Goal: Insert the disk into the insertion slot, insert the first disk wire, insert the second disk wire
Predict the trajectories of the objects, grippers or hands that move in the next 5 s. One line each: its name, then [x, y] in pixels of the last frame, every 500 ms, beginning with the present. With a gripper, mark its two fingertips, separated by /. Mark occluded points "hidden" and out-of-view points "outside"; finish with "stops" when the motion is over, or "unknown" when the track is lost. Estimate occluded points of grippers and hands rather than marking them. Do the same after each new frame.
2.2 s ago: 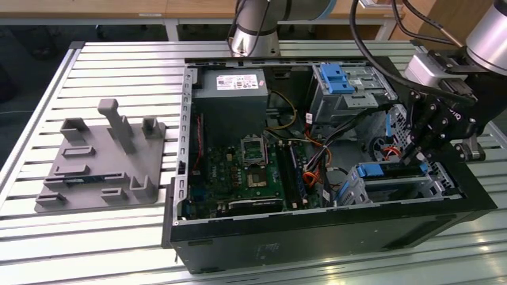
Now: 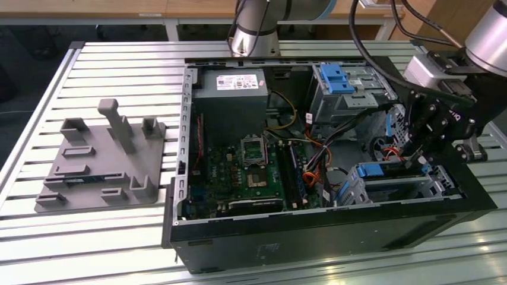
gripper: [406, 160]/[410, 167] [411, 150]/[419, 161] [419, 140]/[427, 151] [423, 136]/[431, 147] [423, 136]/[431, 147] [423, 136]/[431, 147] [423, 135]/[431, 146] [420, 131]/[428, 141] [418, 127]/[426, 136] [415, 122]/[424, 131] [411, 116]/[422, 126]

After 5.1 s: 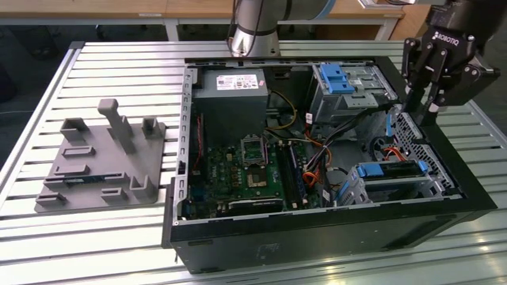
gripper: [409, 114]/[422, 125] [402, 111]/[416, 122] [391, 112]/[403, 123] [384, 114]/[396, 124] [383, 120]/[395, 131] [385, 124]/[397, 134] [383, 127]/[396, 136] [383, 129]/[396, 138] [383, 132]/[397, 141] stops

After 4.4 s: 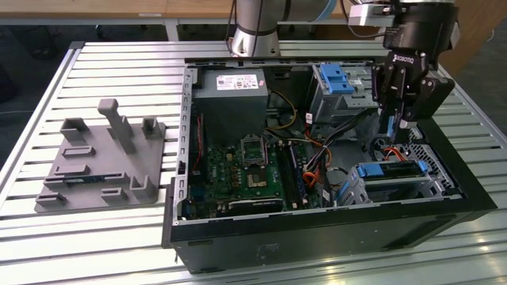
gripper: [384, 135]/[397, 144] [383, 135]/[397, 144] [382, 135]/[396, 143] [382, 134]/[395, 142] [383, 135]/[391, 140] [383, 135]/[390, 140] [383, 136]/[390, 141] stops

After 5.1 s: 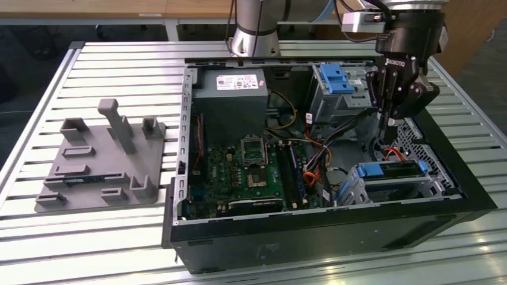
gripper: [384, 139]/[386, 140] [384, 139]/[386, 140] [387, 138]/[389, 140] [389, 140]/[391, 141] [387, 140]/[389, 141] [389, 142]/[391, 143] [392, 144]/[393, 145] [389, 143]/[391, 145] [388, 143]/[389, 144] [390, 144]/[392, 146] [391, 147]/[393, 149]

